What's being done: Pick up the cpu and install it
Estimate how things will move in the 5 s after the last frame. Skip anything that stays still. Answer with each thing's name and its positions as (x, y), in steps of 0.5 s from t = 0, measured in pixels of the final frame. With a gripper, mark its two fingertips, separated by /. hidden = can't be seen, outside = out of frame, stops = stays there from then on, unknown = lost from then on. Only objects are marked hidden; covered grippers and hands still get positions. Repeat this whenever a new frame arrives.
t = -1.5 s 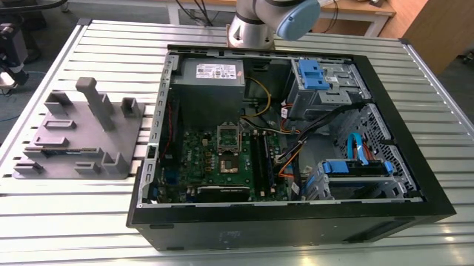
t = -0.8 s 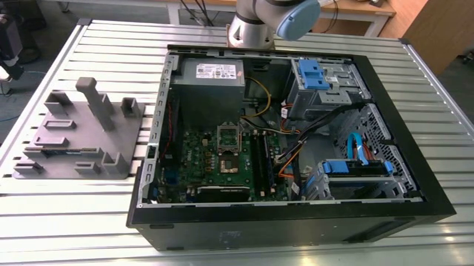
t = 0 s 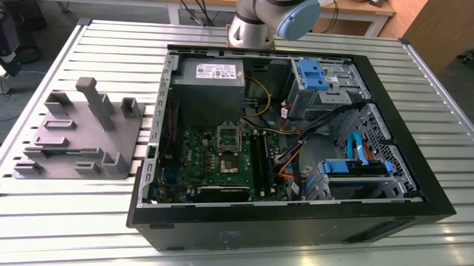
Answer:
gripper: (19, 91)/outside (19, 90)/outside (18, 89)/outside (17, 87)/outside (16, 87)/outside (16, 86)/outside (16, 86)/outside (16, 86)/outside (15, 86)/outside (13, 83)/outside (11, 81)/outside

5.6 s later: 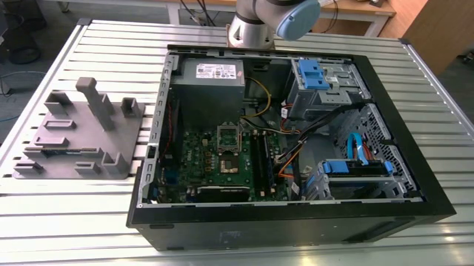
gripper: (9, 78)/outside (8, 76)/outside (6, 75)/outside (6, 74)/outside (5, 73)/outside (4, 72)/outside (3, 70)/outside (1, 68)/outside outside stops

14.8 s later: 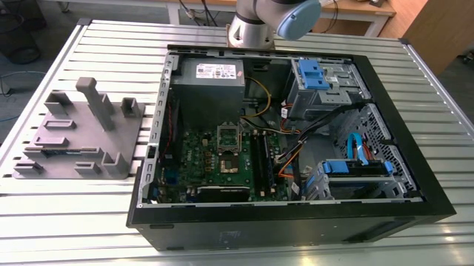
gripper: outside outside (0, 43)/outside (3, 43)/outside (5, 43)/outside (8, 43)/outside (11, 43)/outside (14, 43)/outside (17, 43)/outside (20, 43)/outside (22, 43)/outside

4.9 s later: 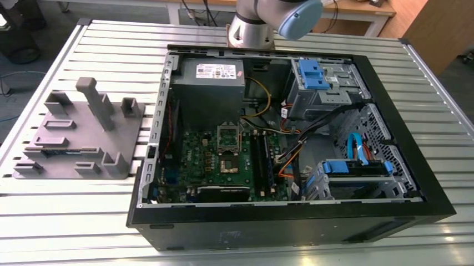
silver square CPU: (0, 21) (1, 21) (4, 21) (6, 21) (9, 21) (12, 21) (15, 21) (18, 21) (20, 21) (23, 22) (26, 22)
gripper: (22, 43)/outside (24, 43)/outside (27, 43)/outside (29, 43)/(2, 44) (32, 43)/(4, 44) (35, 43)/(7, 44) (37, 43)/(10, 44) (40, 43)/(12, 44) (42, 43)/(15, 44) (45, 43)/(17, 44) (47, 43)/(20, 44)

